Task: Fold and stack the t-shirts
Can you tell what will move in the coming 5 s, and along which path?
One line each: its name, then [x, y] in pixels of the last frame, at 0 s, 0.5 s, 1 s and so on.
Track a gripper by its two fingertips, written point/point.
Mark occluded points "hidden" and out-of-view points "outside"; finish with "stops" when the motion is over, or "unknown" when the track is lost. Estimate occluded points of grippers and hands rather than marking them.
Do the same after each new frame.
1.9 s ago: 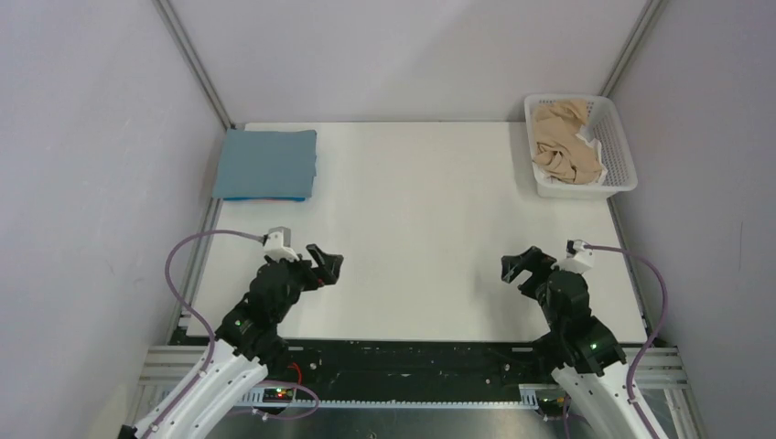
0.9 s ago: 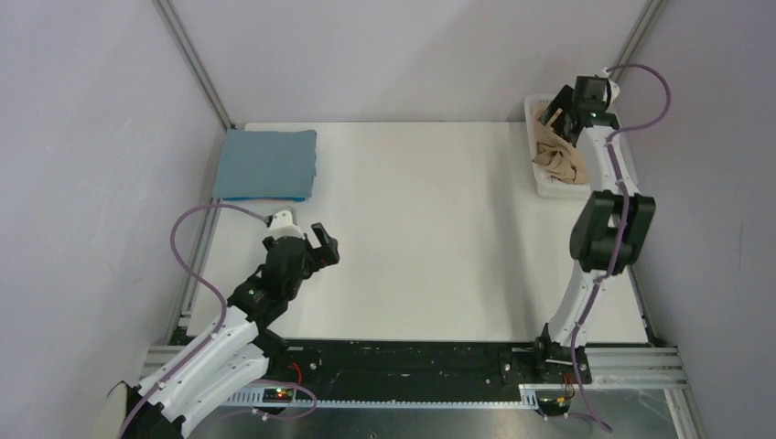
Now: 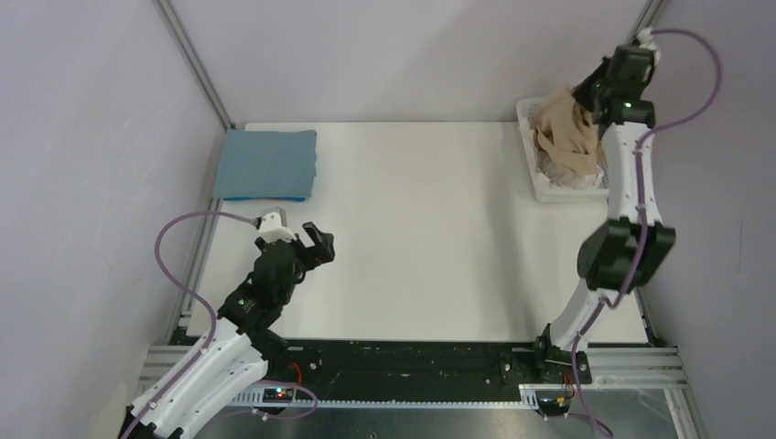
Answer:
tan t-shirt: [567, 132] [489, 143] [416, 224] [413, 230] [412, 230] [414, 231] [402, 237] [394, 240] [388, 228] [371, 223] [379, 258]
robot's left gripper: [298, 244]/[330, 235] [300, 245]/[329, 236] [300, 254]/[329, 243] [303, 267]/[334, 254] [308, 263]/[337, 250] [345, 249]/[345, 249] [312, 240]/[312, 240] [305, 231]/[305, 231] [289, 204]/[289, 204] [199, 167]/[199, 167] [221, 93]/[221, 93]
robot's right gripper: [578, 90]/[578, 90] [520, 39]/[520, 39] [464, 161]/[477, 166] [469, 201]/[504, 210] [476, 253]/[509, 263] [481, 261]/[514, 271] [465, 299]/[498, 303] [451, 292]/[467, 295] [465, 244]/[465, 244] [523, 190]/[523, 190] [515, 166]/[515, 166]

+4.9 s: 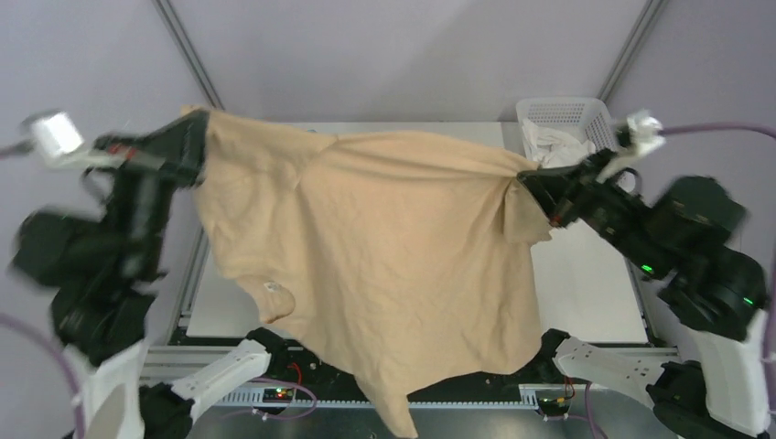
tan t-shirt: [376, 257] [404, 265] [422, 269] [421, 269] [419, 268] [416, 266] [415, 265] [411, 245] [412, 228] stops
robot's left gripper: [207, 105]/[207, 105] [308, 146]/[340, 139] [310, 178]/[345, 169] [332, 261]/[364, 255] [313, 267]/[344, 255] [313, 270]/[344, 258] [328, 274]/[360, 266] [338, 239]/[367, 229] [335, 208]/[365, 198] [327, 281]/[361, 274] [312, 328]/[344, 323]
robot's right gripper: [520, 169]/[520, 169] [456, 196]/[490, 197] [469, 209]/[504, 208] [481, 235]/[514, 231] [523, 205]/[555, 204] [495, 203]/[530, 208] [467, 274]/[500, 280] [462, 241]/[489, 254] [480, 215]/[509, 230] [517, 240]/[547, 260] [519, 249]/[549, 269]

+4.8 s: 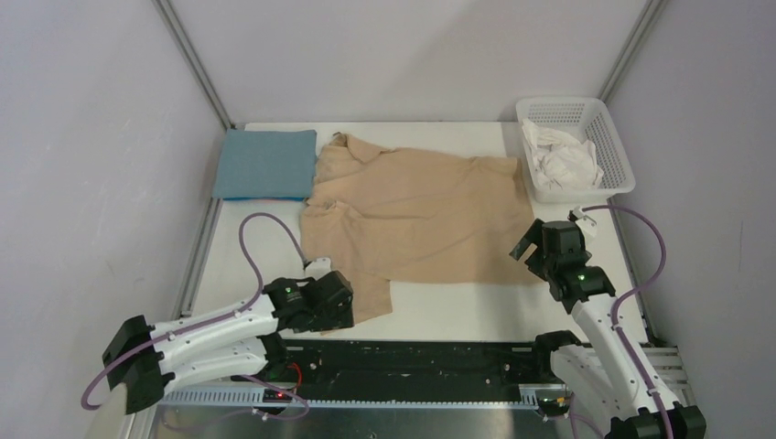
tan t-shirt: [412, 226] [412, 225] [412, 224] [413, 222] [413, 222] [413, 222] [409, 211] [393, 201] [383, 241] [400, 271] [412, 270]
robot's left gripper: [314, 324]/[348, 320] [324, 324]/[341, 321] [335, 314]/[335, 314] [330, 297]/[330, 297] [329, 298]/[329, 298] [327, 299]/[327, 299] [324, 278]/[324, 278] [245, 191]/[245, 191] [108, 142]/[108, 142] [213, 61]/[213, 61] [325, 155]/[325, 155]
robot's right gripper: [518, 249]/[549, 269] [520, 250]/[550, 271] [529, 257]/[558, 281] [530, 273]/[553, 293] [528, 276]/[543, 288] [528, 271]/[537, 279] [528, 262]/[528, 262] [561, 183]/[561, 183] [663, 179]/[663, 179] [627, 148]/[627, 148] [534, 193]/[534, 193]

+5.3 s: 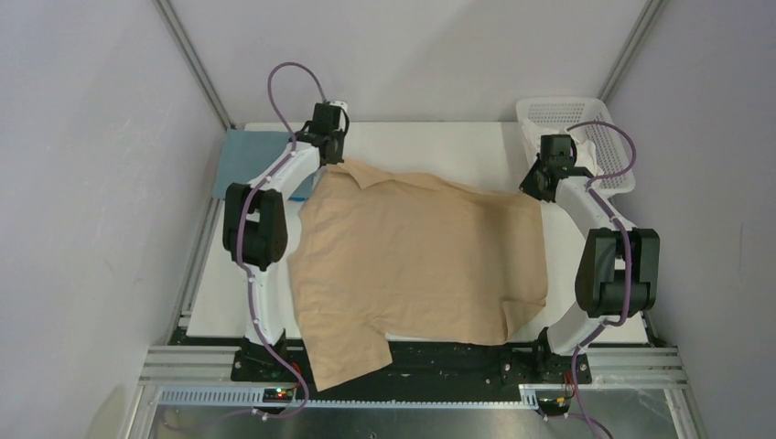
robot's left gripper: [331, 157]/[331, 157] [323, 178]/[323, 178] [325, 213]/[325, 213] [316, 244]/[329, 240] [311, 223]/[346, 214] [321, 243]/[352, 232] [286, 256]/[315, 237] [281, 261]/[310, 241] [289, 263]/[317, 244] [292, 270]/[319, 250] [292, 262]/[319, 242]
robot's right gripper: [527, 190]/[527, 190] [532, 194]/[532, 194] [536, 202]/[536, 202] [535, 207]/[550, 213] [515, 205]/[547, 219] [389, 258]/[411, 249] [340, 244]/[360, 234] [345, 244]/[365, 233] [349, 255]/[365, 243] [324, 225]/[344, 219] [349, 241]/[365, 231]

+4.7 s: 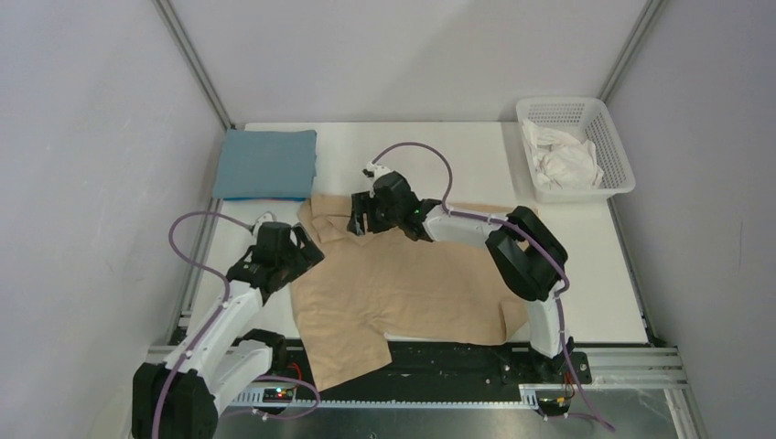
tan t-shirt: [410, 278] [410, 278] [410, 278] [410, 278] [410, 278] [410, 278] [410, 279] [409, 277] [407, 265] stops
robot's left gripper: [293, 273]/[320, 254] [289, 259]/[317, 239] [286, 258]/[313, 238] [283, 258]/[311, 237] [282, 256]/[310, 236] [285, 256]/[312, 236] [321, 226]/[350, 211] [331, 216]/[358, 202] [332, 201]/[356, 185] [318, 204]/[347, 190] [315, 278]/[349, 270]
robot's right gripper: [348, 228]/[367, 223] [346, 239]/[359, 230] [359, 242]/[366, 237] [364, 239]/[364, 239] [375, 249]/[376, 248] [386, 268]/[405, 250] [447, 224]/[480, 225] [488, 221]/[516, 234] [495, 209]/[520, 226] [478, 217]/[511, 225] [487, 287]/[523, 286]

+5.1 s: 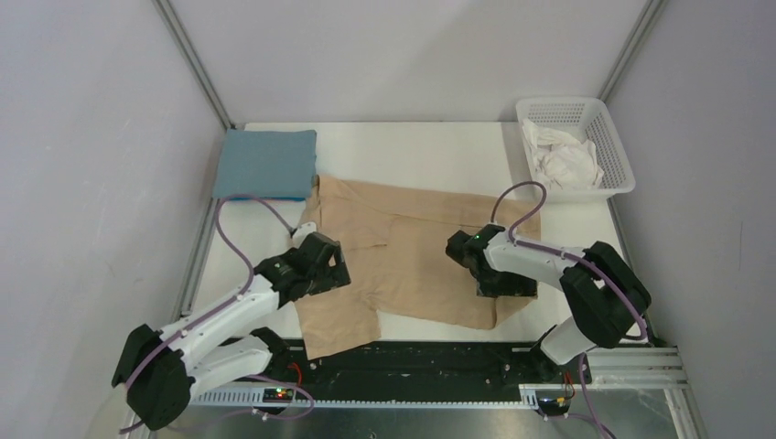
tan t-shirt: [409, 260] [409, 260] [409, 260] [409, 260] [409, 260] [410, 258] [411, 257] [412, 256] [412, 255] [415, 246] [417, 236]
robot's left gripper: [312, 286]/[345, 276] [311, 287]/[344, 277] [318, 315]/[354, 315] [314, 336]/[350, 339] [308, 346]/[342, 348] [330, 344]/[331, 344] [336, 328]/[336, 328] [337, 320]/[337, 320] [334, 311]/[334, 311] [347, 271]/[347, 271] [339, 234]/[339, 234]
robot's right gripper: [501, 294]/[536, 294] [529, 287]/[564, 308] [469, 276]/[501, 286] [496, 291]/[526, 312] [503, 283]/[531, 306] [502, 284]/[529, 307] [490, 303]/[517, 327] [495, 310]/[514, 332] [507, 314]/[507, 314] [506, 293]/[506, 293] [507, 262]/[507, 262]

